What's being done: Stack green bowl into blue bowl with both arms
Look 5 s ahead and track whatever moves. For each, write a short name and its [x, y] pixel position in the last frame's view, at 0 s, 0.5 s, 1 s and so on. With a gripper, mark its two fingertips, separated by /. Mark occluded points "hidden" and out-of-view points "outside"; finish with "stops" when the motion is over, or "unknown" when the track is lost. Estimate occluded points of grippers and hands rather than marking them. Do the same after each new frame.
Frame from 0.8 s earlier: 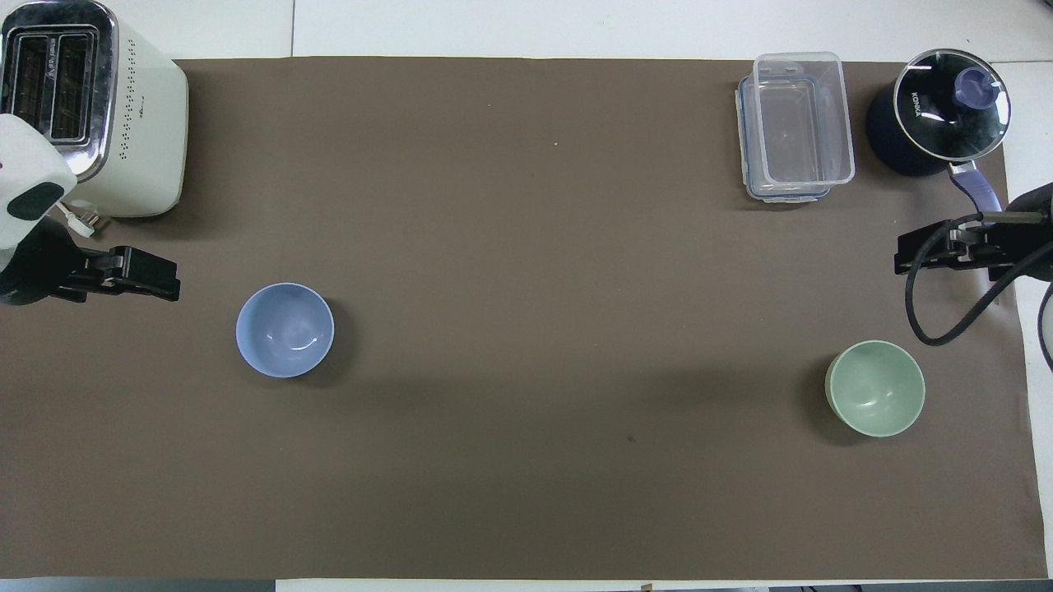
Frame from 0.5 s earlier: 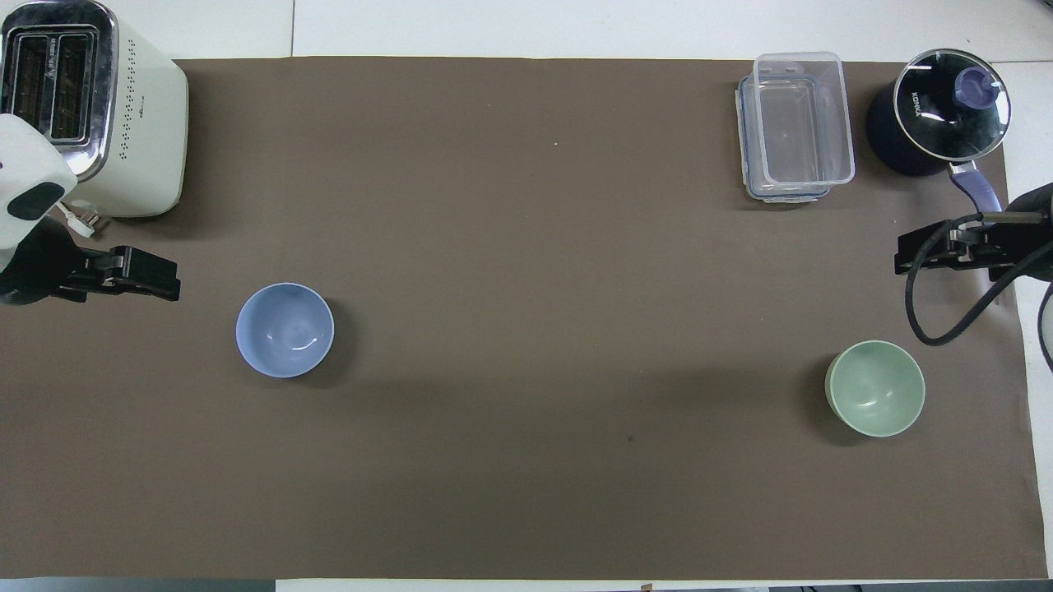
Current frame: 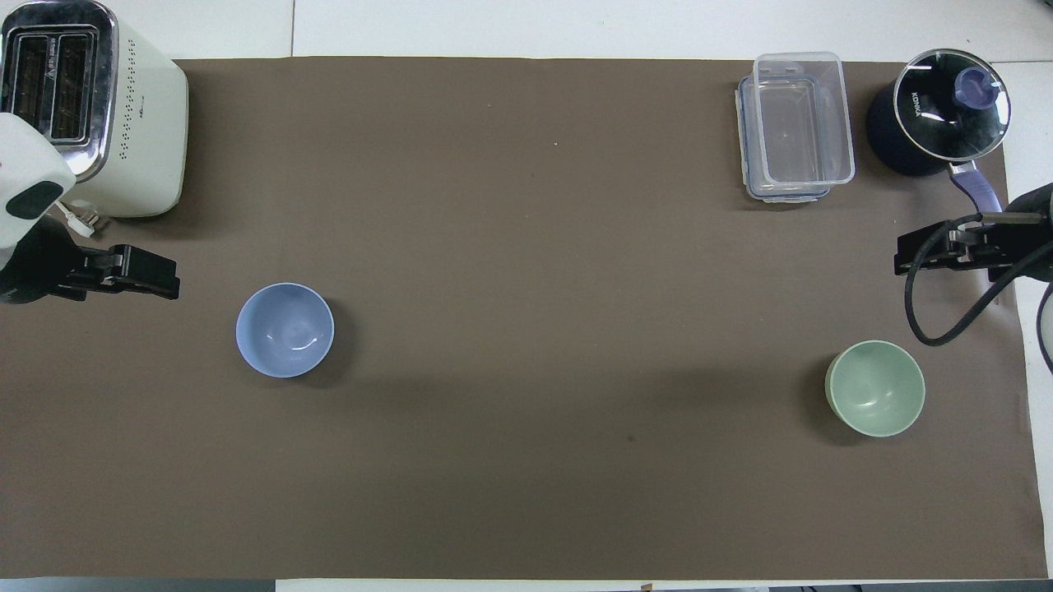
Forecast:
blue bowl: [285, 329] [285, 329] [285, 329] [285, 329] [287, 325] [397, 304] [524, 316] [570, 345] stops
green bowl: [875, 388] [875, 388] [875, 388] [875, 388] [875, 388] [875, 388] [879, 383] [887, 362] [810, 334] [669, 316] [590, 326]
robot's left gripper: [168, 285]/[81, 288] [219, 282]/[147, 285] [265, 313]/[212, 309] [266, 326]/[222, 321] [248, 325]/[244, 324] [308, 276]/[305, 276] [504, 332]/[502, 332] [530, 348]/[520, 349] [466, 289]/[400, 304] [226, 263]/[154, 269] [163, 281]/[80, 281]
robot's right gripper: [990, 270]/[901, 264] [992, 272]/[903, 267] [1000, 300]/[919, 298] [981, 356]/[912, 355] [960, 376]/[897, 376] [940, 385]/[890, 387] [914, 384]/[910, 385] [947, 357]/[943, 358] [856, 330]/[853, 330] [713, 319]/[710, 319] [629, 332]/[626, 331]

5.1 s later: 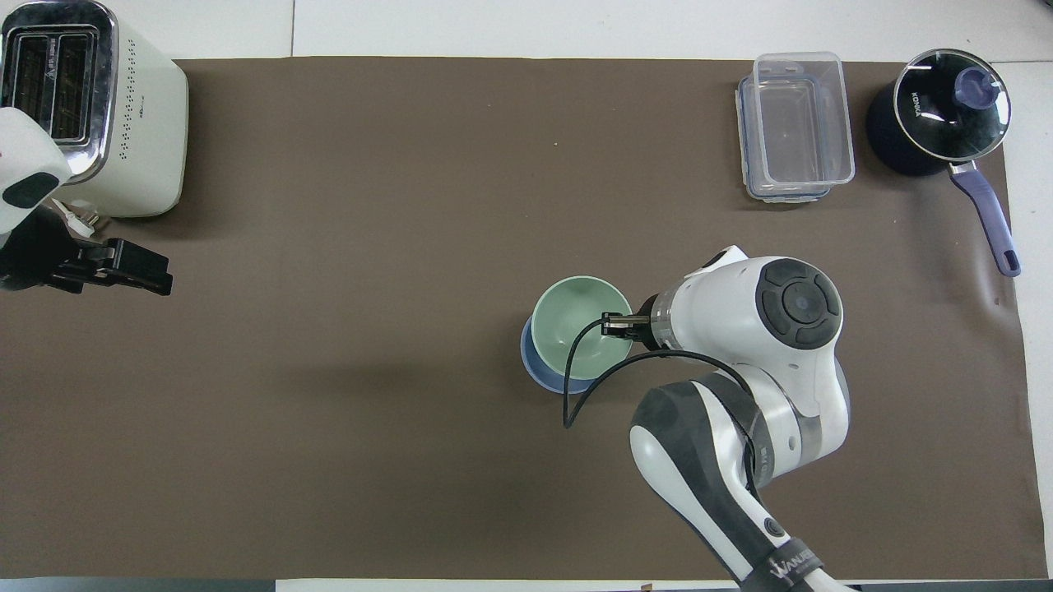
green bowl: [582, 327] [572, 339] stops
robot's right gripper: [629, 332]/[625, 332] [617, 342]/[614, 341] [617, 348]/[614, 348] [616, 344]/[612, 344] [618, 344]/[609, 344] [652, 331]/[598, 328] [782, 302]/[718, 291] [868, 277]/[796, 265] [940, 261]/[858, 253] [971, 261]/[882, 254] [968, 270]/[879, 263]

